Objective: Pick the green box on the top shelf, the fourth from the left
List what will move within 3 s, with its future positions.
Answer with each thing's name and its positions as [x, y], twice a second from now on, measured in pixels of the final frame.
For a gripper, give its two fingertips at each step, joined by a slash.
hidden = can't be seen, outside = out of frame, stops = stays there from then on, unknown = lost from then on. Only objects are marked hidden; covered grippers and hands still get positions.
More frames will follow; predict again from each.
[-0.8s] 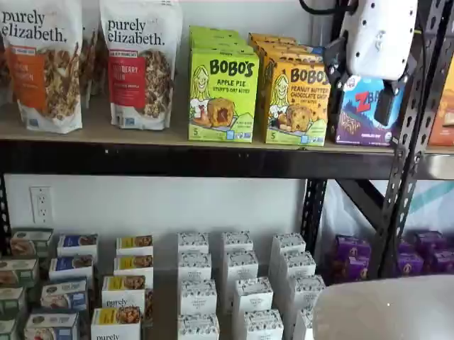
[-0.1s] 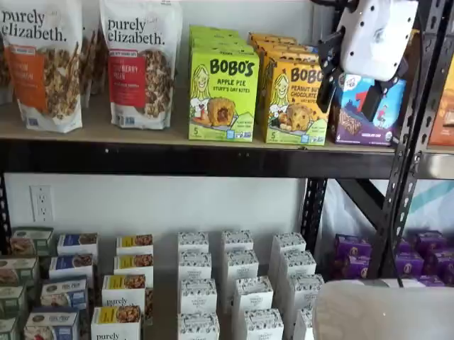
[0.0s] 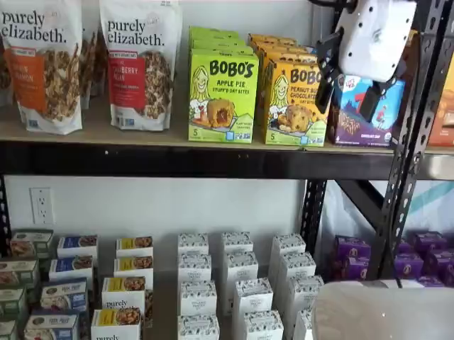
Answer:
robot gripper: [321, 112]/[367, 121] [306, 106]/[353, 114] [282, 94]/[327, 100] [267, 83]/[312, 89] [253, 72]/[297, 79] [237, 73]/[280, 80] [231, 75]/[274, 81]

